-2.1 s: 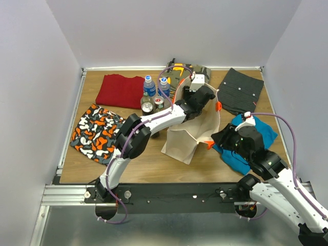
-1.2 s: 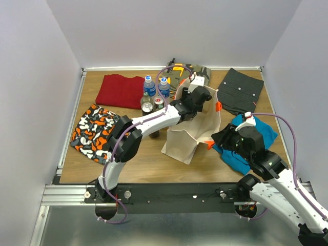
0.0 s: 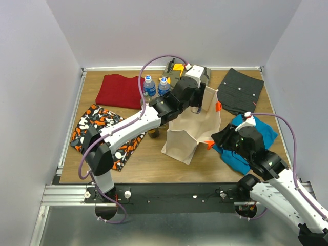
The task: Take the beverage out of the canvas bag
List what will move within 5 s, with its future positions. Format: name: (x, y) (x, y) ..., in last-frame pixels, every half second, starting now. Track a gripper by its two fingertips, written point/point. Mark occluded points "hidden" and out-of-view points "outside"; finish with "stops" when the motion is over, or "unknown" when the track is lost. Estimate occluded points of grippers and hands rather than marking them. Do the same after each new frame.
blue and silver drink can: (196, 106) (195, 108) (192, 103) (187, 99) (176, 99) (160, 106) (155, 123) (154, 137) (157, 141) stops
robot's left gripper: (192, 92)/(202, 95) (192, 93)/(203, 98) (187, 88)/(198, 94) (179, 86)/(191, 92) (168, 87)/(179, 93) (150, 94)/(162, 100) (146, 111)/(157, 116) (149, 124)/(160, 128) (153, 128)/(163, 132) (153, 131)/(163, 135) (155, 130)/(165, 133)

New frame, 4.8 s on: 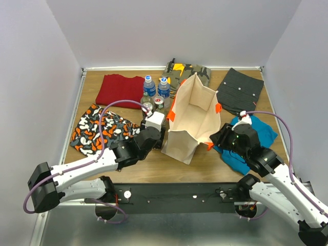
blue and silver drink can: (157, 142) hidden hidden hidden hidden hidden hidden hidden hidden (162, 128) (162, 128)
robot's left gripper: (152, 131)/(162, 135) (159, 127)/(169, 131) (164, 123)/(174, 127) (160, 120)/(170, 123) (157, 121)/(168, 123) (157, 121)/(168, 123) (156, 122)/(167, 123) (155, 122)/(167, 124) (154, 121)/(168, 122) (155, 120)/(168, 121) (154, 117)/(168, 118)

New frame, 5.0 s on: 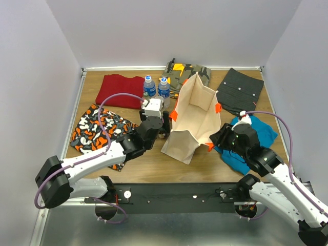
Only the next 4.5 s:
canvas bag with orange handles: (193, 119) (193, 119) (192, 120) (192, 120) (193, 120) (199, 121) stops
robot's left gripper: (154, 117)/(168, 118) (149, 116)/(164, 117) (136, 106)/(155, 107) (132, 108)/(151, 112) (129, 111)/(149, 115) (129, 112)/(149, 116) (128, 112)/(147, 116) (128, 102)/(149, 105) (115, 95)/(133, 94) (109, 97)/(127, 96)
robot's right gripper: (211, 136)/(217, 138) (210, 136)/(217, 138) (210, 135)/(219, 138) (212, 129)/(222, 132) (215, 127)/(216, 127) (218, 121)/(225, 122) (218, 113)/(235, 116) (231, 99)/(251, 104) (250, 91)/(267, 100) (257, 103)/(272, 113)

